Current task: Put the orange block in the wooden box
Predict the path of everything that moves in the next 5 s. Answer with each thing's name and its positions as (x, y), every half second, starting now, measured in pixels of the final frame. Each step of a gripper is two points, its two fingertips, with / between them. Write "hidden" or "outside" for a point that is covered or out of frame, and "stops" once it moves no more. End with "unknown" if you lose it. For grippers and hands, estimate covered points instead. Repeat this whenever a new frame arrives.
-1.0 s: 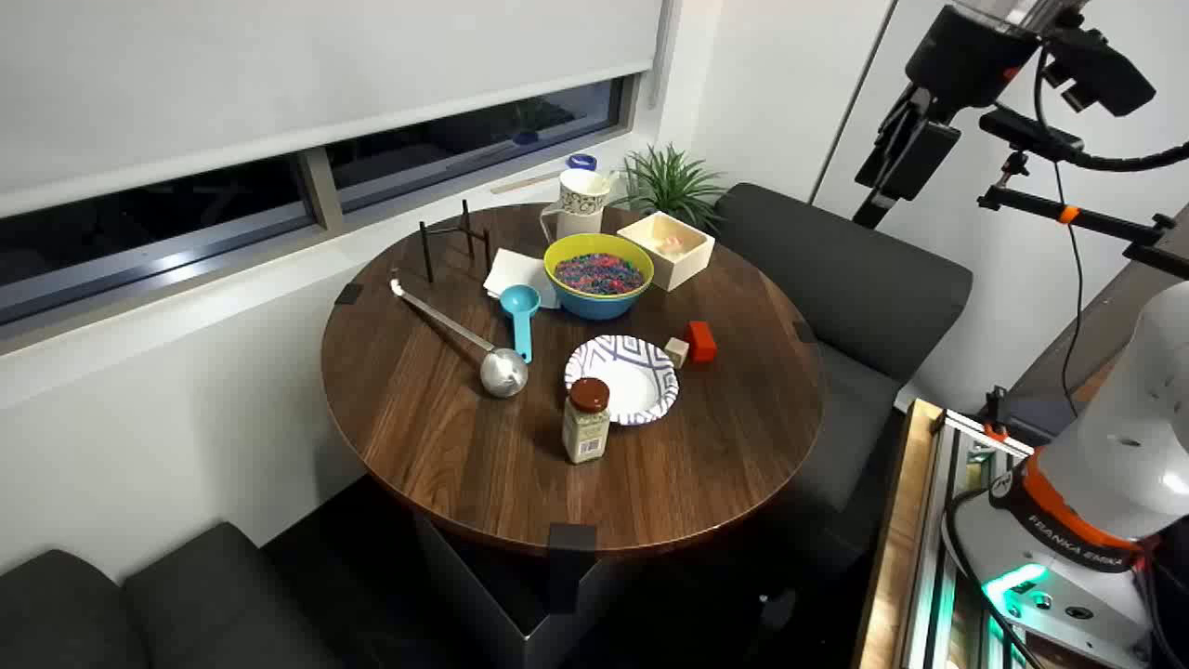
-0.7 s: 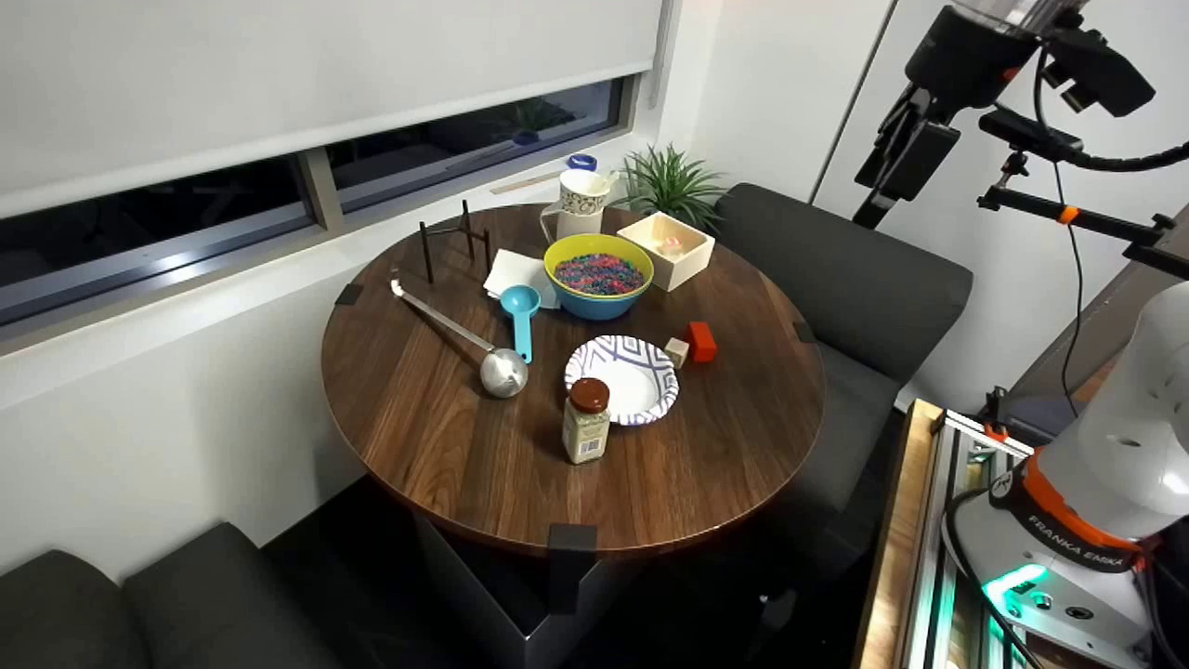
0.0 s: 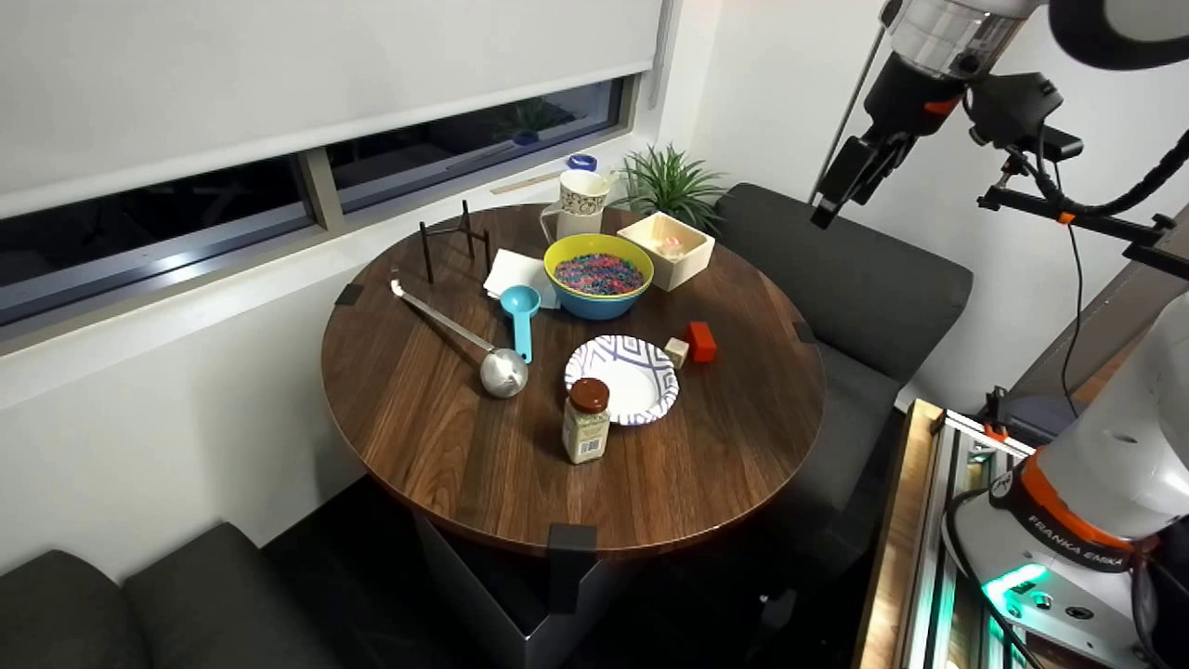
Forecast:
orange block: (700, 342) (700, 342) (700, 342) (700, 342) (700, 342) (704, 341) (710, 329) (694, 227) (677, 197) (676, 215) (670, 229)
gripper: (854, 200)/(820, 224) (827, 253)/(777, 263) (789, 307)/(738, 307) (761, 335)/(710, 334) (740, 335)/(690, 334) (728, 343)/(693, 343) (716, 333)/(698, 332) (699, 235)/(682, 228) (681, 204)/(665, 193) (681, 226)/(666, 217) (677, 240)/(661, 230)

